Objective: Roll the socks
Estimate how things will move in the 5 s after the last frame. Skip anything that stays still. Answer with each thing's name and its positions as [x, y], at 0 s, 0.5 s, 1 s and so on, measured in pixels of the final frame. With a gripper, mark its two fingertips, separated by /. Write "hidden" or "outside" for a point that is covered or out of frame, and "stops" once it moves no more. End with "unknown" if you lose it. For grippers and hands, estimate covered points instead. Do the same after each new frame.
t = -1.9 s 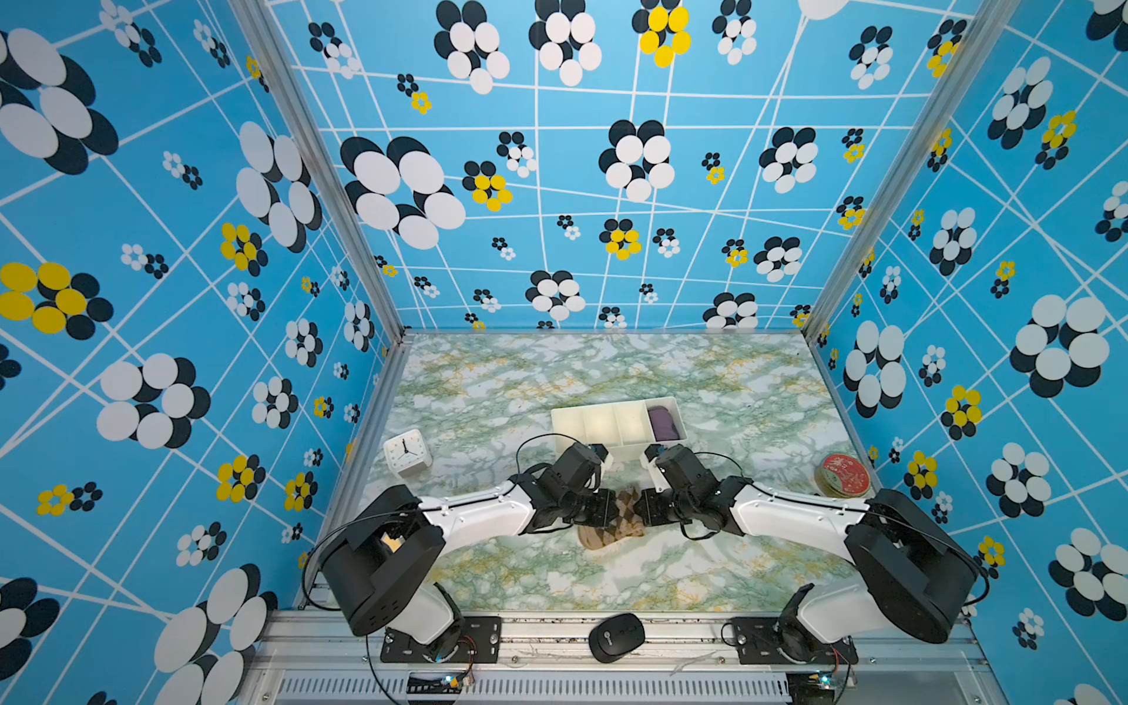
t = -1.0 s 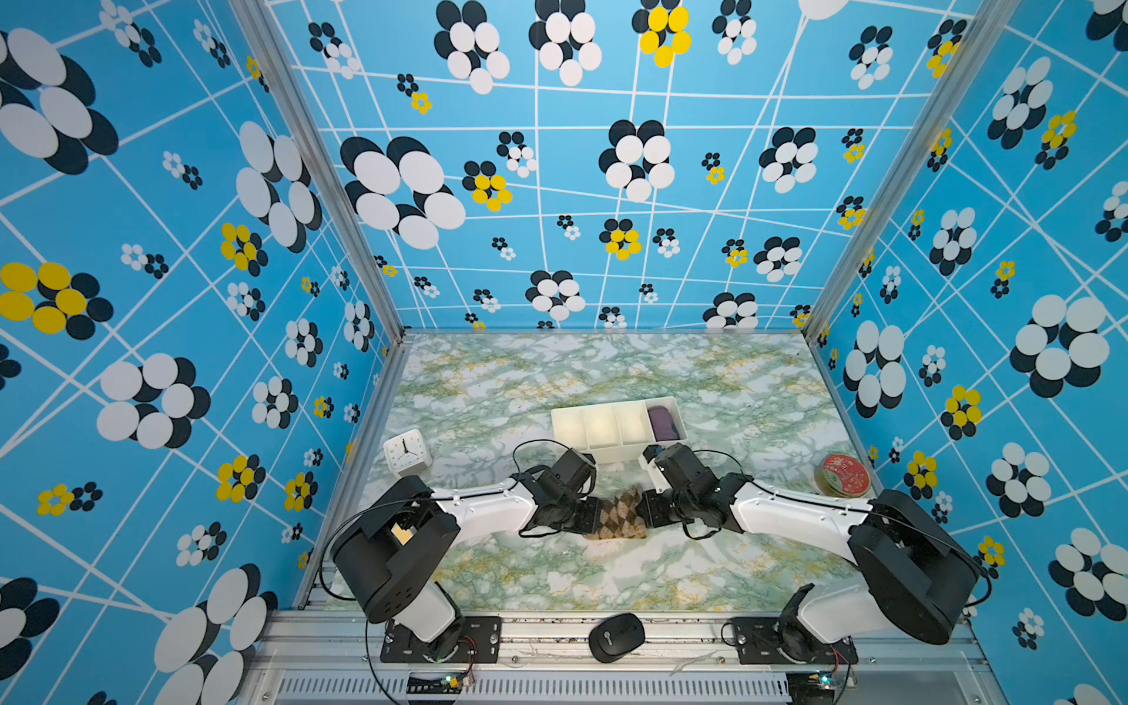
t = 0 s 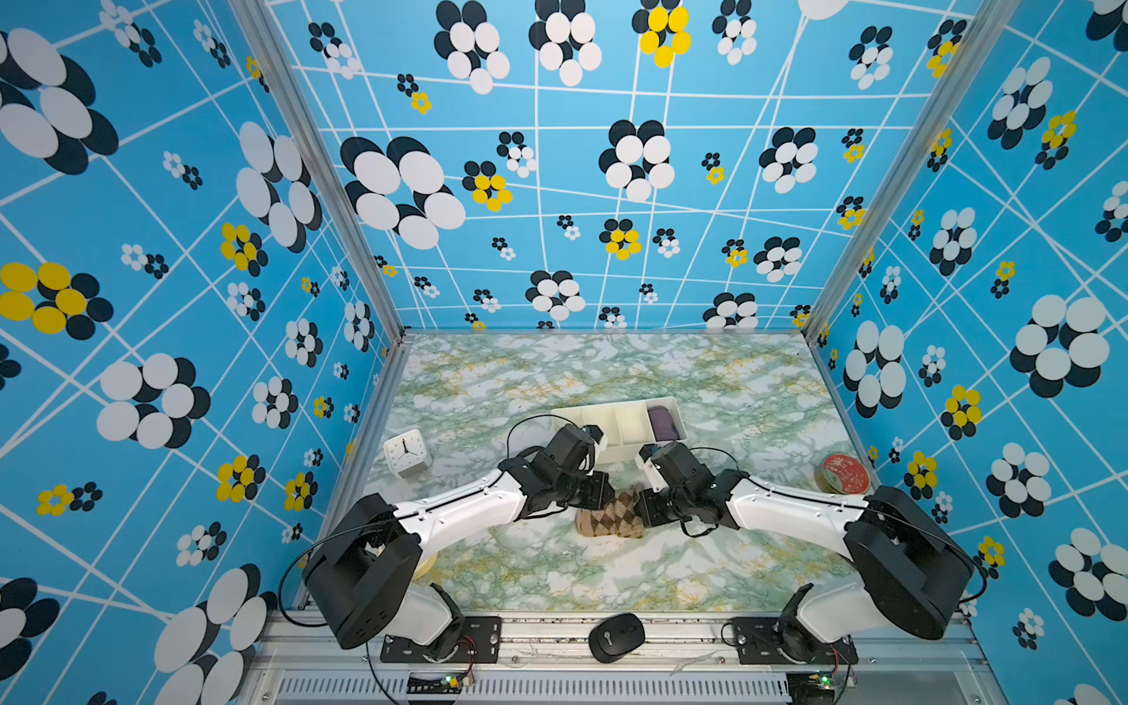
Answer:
robot's left gripper: [610, 494]/[614, 495] [636, 508]/[639, 509] [627, 510]/[629, 511] [629, 513]/[631, 513] [630, 513]/[632, 513] [629, 513]/[631, 513] [629, 514]/[631, 514] [632, 515]/[633, 515] [632, 518]/[634, 518] [622, 522]/[624, 522] [623, 519]/[625, 519]

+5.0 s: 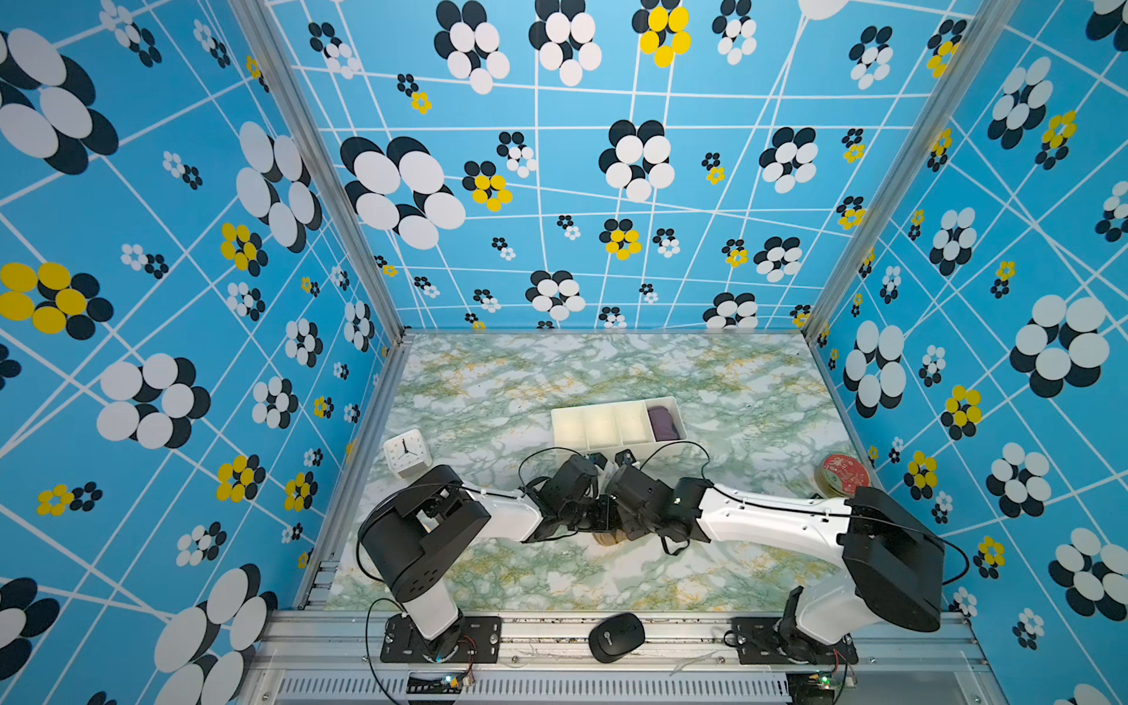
brown argyle socks: [613, 520] [612, 518] [613, 515] [614, 510] [610, 504] [603, 497] [594, 497] [585, 497] [572, 498] [564, 499] [559, 499]
robot's left gripper: [623, 519]/[625, 518] [622, 518]/[624, 518] [620, 517]/[623, 517] [618, 516]/[620, 516] [611, 509]/[613, 508] [605, 500]/[608, 499] [596, 496]/[601, 496] [592, 496]/[599, 495] [579, 502]/[584, 502] [572, 500]/[584, 498] [569, 502]/[572, 501]
robot's right gripper: [630, 510]/[636, 508] [622, 514]/[633, 509] [619, 516]/[631, 511] [614, 517]/[625, 513] [608, 508]/[613, 506] [602, 499]/[606, 498] [598, 498]/[602, 497] [597, 498]/[601, 497] [585, 505]/[588, 504] [589, 505]/[592, 504] [579, 505]/[581, 504]

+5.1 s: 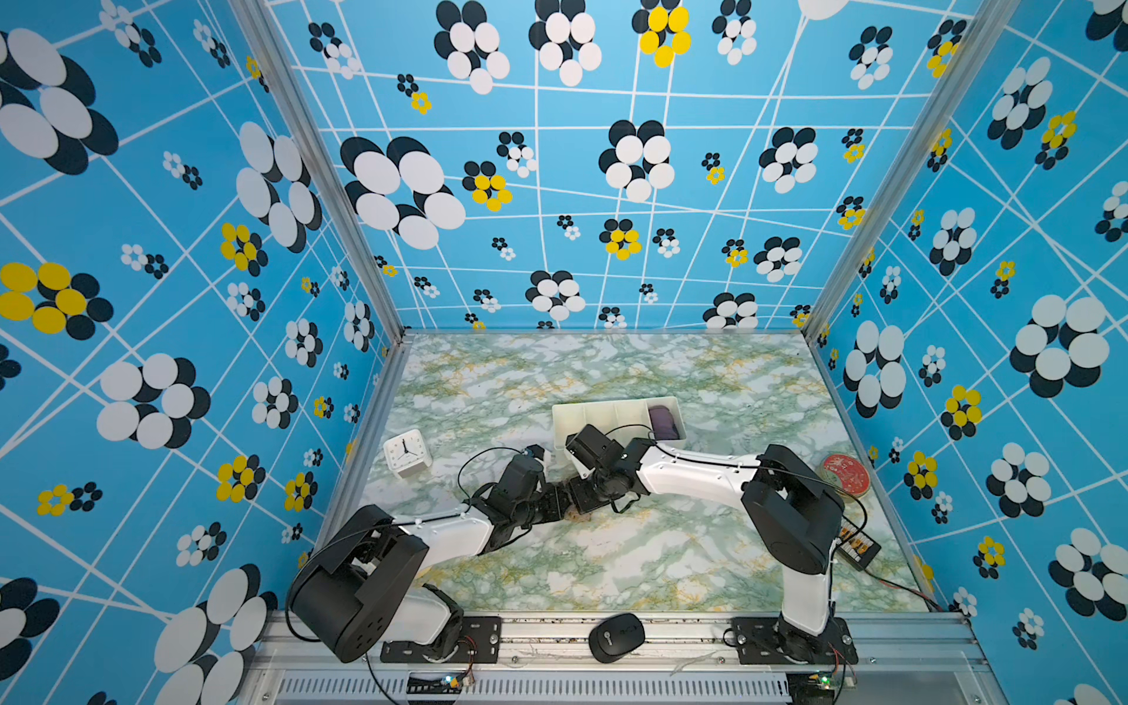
brown argyle socks: [559, 499] [554, 500] [552, 501] [556, 501] [567, 503] [583, 508] [599, 512] [614, 517] stops
robot's left gripper: [566, 502]/[571, 502] [547, 514]/[554, 514] [537, 509]/[543, 508] [544, 503]/[549, 502] [554, 500]/[559, 500] [579, 497]/[583, 496] [591, 508]/[595, 507] [612, 512]/[616, 512] [617, 517]/[621, 516] stops
robot's right gripper: [577, 505]/[580, 504] [567, 504]/[569, 503] [566, 504]/[568, 503] [566, 503]/[568, 502] [570, 508]/[572, 507] [586, 513]/[588, 512] [600, 518]/[603, 517] [622, 518]/[625, 517] stops

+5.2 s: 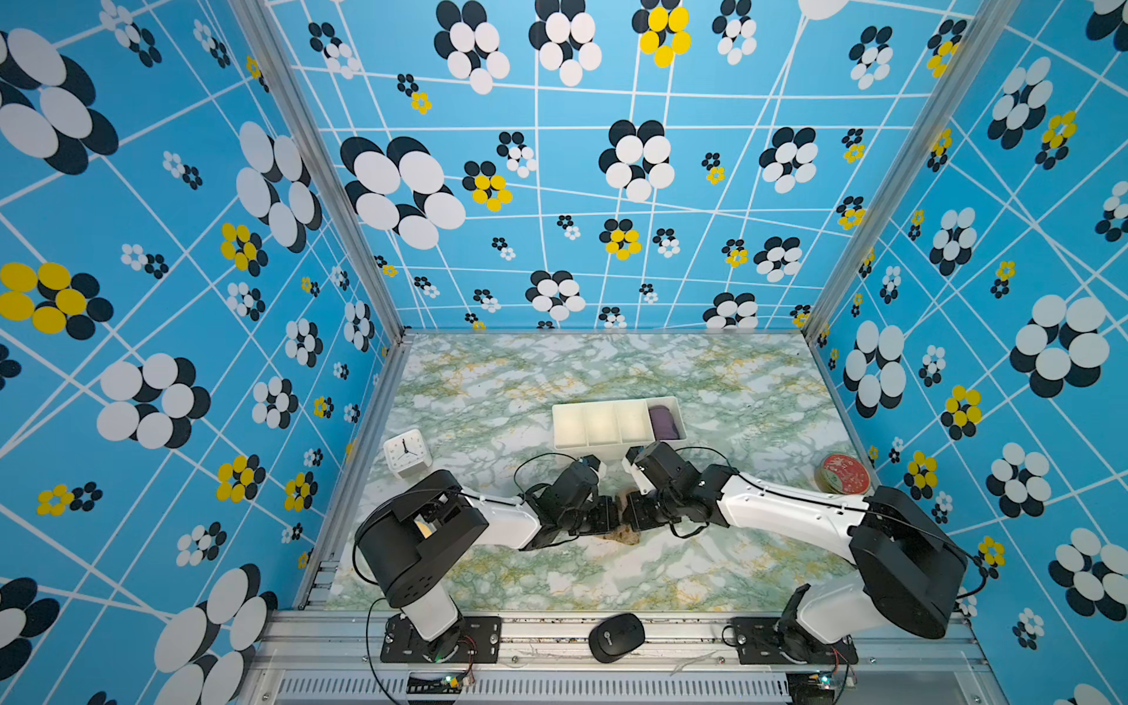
robot's left gripper: [620, 520]/[624, 519] [620, 516]/[628, 515] [617, 515]/[628, 514] [591, 508]/[602, 509] [590, 513]/[590, 513] [613, 500]/[613, 500] [621, 506]/[621, 506] [628, 508]/[628, 508] [619, 509]/[619, 509] stops
robot's right gripper: [624, 517]/[626, 517] [626, 514]/[627, 514] [635, 514]/[636, 513] [633, 513]/[634, 512] [632, 512]/[633, 512] [629, 510]/[630, 510] [625, 511]/[626, 511] [628, 512]/[640, 508] [644, 503]/[653, 502] [641, 511]/[648, 511] [637, 516]/[644, 515]

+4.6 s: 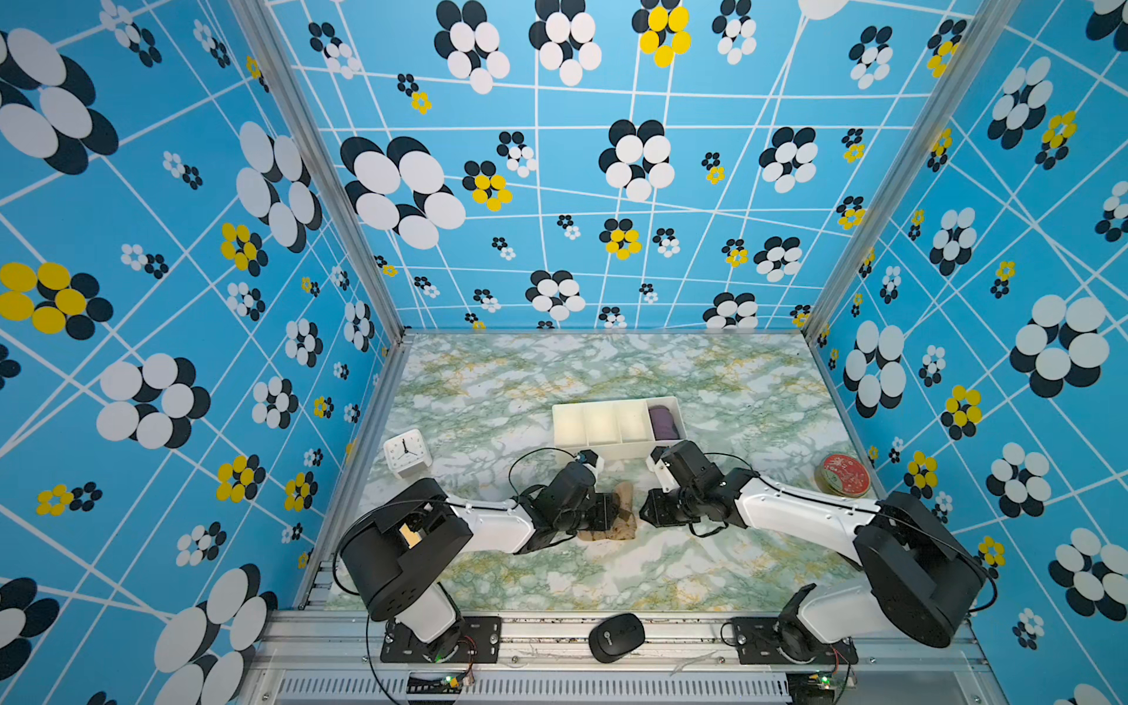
brown argyle socks: [610, 513] [610, 513] [608, 513] [604, 513] [599, 516] [593, 518] stops
robot's left gripper: [617, 510]/[617, 510] [615, 510]/[615, 510] [614, 509]/[614, 509] [610, 509]/[610, 509] [606, 513]/[606, 513] [599, 513]/[599, 513] [592, 514]/[592, 514] stops
robot's right gripper: [641, 515]/[648, 514] [637, 516]/[645, 515] [636, 518]/[644, 518] [630, 511]/[637, 511] [619, 509]/[626, 509] [622, 505]/[629, 504] [623, 503]/[631, 501] [614, 503]/[623, 501] [611, 513]/[619, 511] [602, 513]/[610, 511] [588, 504]/[596, 504]

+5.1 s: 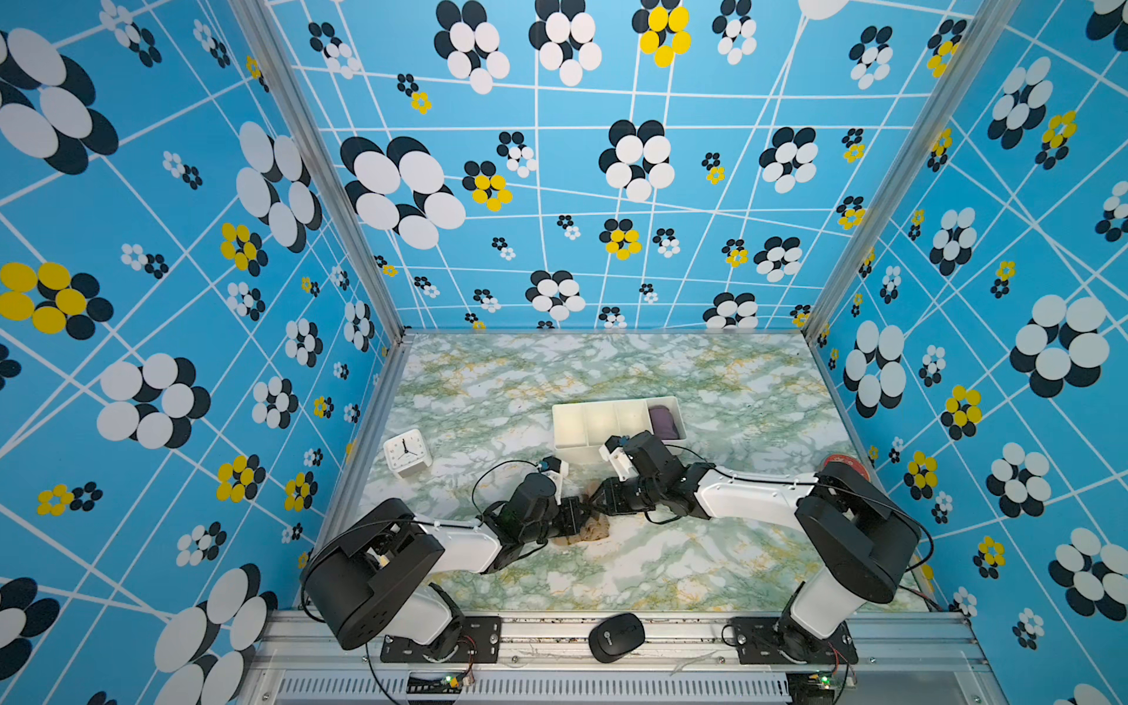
brown argyle socks: [583, 518] [583, 518] [583, 516] [583, 516] [586, 518] [592, 522] [603, 522] stops
robot's right gripper: [588, 504]/[596, 504] [597, 499]/[606, 500] [597, 507]/[607, 508] [590, 509]/[598, 510] [597, 510]/[599, 510] [607, 510]/[609, 509] stops

